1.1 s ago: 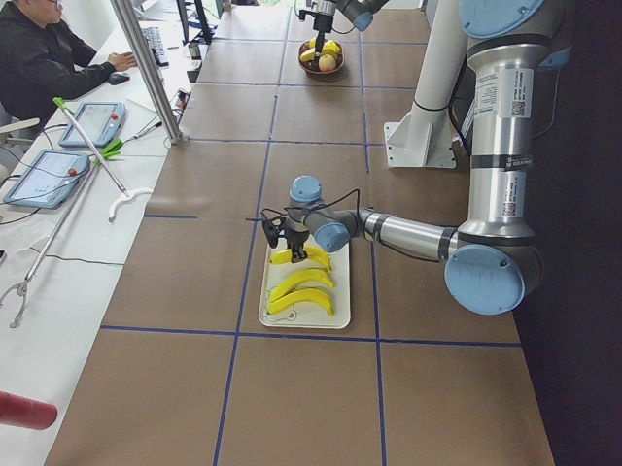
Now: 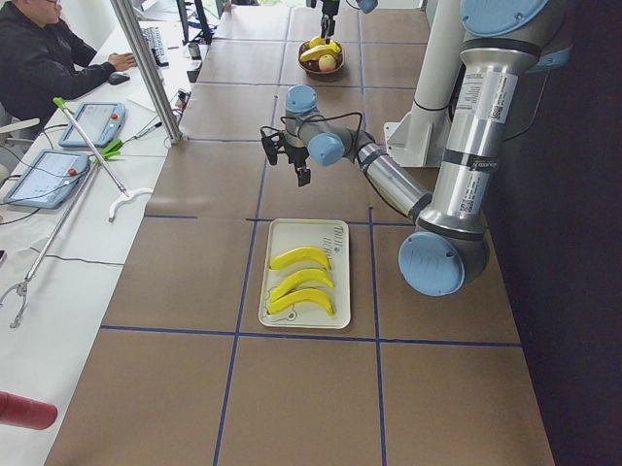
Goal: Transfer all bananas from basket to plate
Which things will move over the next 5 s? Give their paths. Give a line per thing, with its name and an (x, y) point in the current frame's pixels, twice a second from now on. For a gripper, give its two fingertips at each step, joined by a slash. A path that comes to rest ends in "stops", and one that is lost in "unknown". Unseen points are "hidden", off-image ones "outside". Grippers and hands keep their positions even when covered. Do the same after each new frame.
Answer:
yellow banana: (319, 52) (319, 52) (319, 51) (318, 45) (312, 37) (305, 42) (310, 67) (315, 92) stops
robot's left gripper: (302, 185)/(293, 164) (305, 177)/(296, 157) (305, 177)/(296, 157) (305, 177)/(296, 156) (305, 170)/(296, 149) (308, 141)/(299, 120) (308, 111)/(300, 87) (304, 96)/(295, 73) (307, 98)/(299, 76) (311, 99)/(305, 81) (308, 94)/(305, 86)
robot's right gripper: (329, 45)/(324, 40) (331, 52)/(325, 45) (330, 53)/(325, 47) (325, 46)/(323, 43) (327, 32)/(324, 32) (308, 34)/(308, 36) (314, 67)/(314, 69) (330, 84)/(329, 86) stops

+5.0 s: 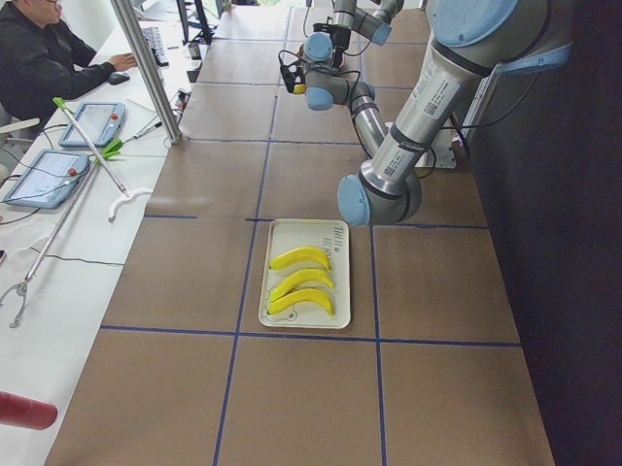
yellow banana: (316, 91) (309, 137) (302, 182) (299, 212) (300, 228) hidden hidden hidden (300, 235) stops
robot's left gripper: (307, 94)/(305, 86) (295, 118)/(292, 110) (284, 187)/(281, 180) (289, 229)/(285, 222) (290, 239)/(284, 225) (287, 233)/(282, 211) (266, 247)/(270, 223) (254, 307)/(262, 275) (267, 345)/(273, 309) stops
robot's right gripper: (333, 80)/(331, 84) (327, 71)/(326, 75) (316, 67)/(315, 62) (309, 60)/(307, 53) (306, 55)/(304, 47) (295, 32)/(292, 23) (298, 8)/(295, 0) (303, 2)/outside (307, 3)/outside outside outside

